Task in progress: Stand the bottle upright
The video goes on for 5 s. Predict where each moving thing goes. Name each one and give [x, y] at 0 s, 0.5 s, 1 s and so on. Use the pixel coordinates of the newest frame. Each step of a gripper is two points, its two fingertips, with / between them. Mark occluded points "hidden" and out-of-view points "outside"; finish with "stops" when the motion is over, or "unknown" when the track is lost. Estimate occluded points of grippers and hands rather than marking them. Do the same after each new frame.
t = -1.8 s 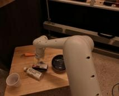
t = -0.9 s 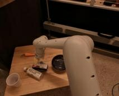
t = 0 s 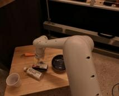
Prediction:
robot's right gripper: [34, 64]/[41, 58] [34, 63]/[41, 57] [26, 58]/[33, 51] [16, 65]/[23, 56] [16, 69]/[23, 59] [19, 70]/[26, 61] [20, 71]/[27, 62] [19, 71]/[26, 63] [19, 71]/[25, 63] [18, 73]/[24, 64] [20, 72]/[25, 66]

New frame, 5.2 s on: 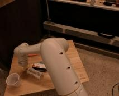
clear plastic bottle with white cap: [34, 73] [34, 73] [34, 72] [34, 72] [34, 72] [33, 72] [33, 72] [32, 71] stops
robot's right gripper: [22, 70]/[24, 67] [23, 68]/[23, 67] [22, 65]/[22, 65] [22, 65]/[22, 64] [22, 64]/[22, 63] [23, 63]/[23, 63] [23, 63]/[24, 62] stops

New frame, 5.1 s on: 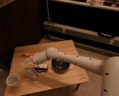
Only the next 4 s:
clear plastic bottle with white cap: [32, 71] [32, 71] [31, 71] [31, 71] [31, 71] [30, 71] [29, 72] stops
robot's right gripper: [24, 63]/[24, 62] [24, 63]/[24, 62] [23, 65]/[24, 61] [23, 66]/[24, 61] [22, 68]/[24, 59] [22, 68]/[24, 59] [23, 68]/[24, 59] [24, 69]/[26, 57] [25, 69]/[27, 56]

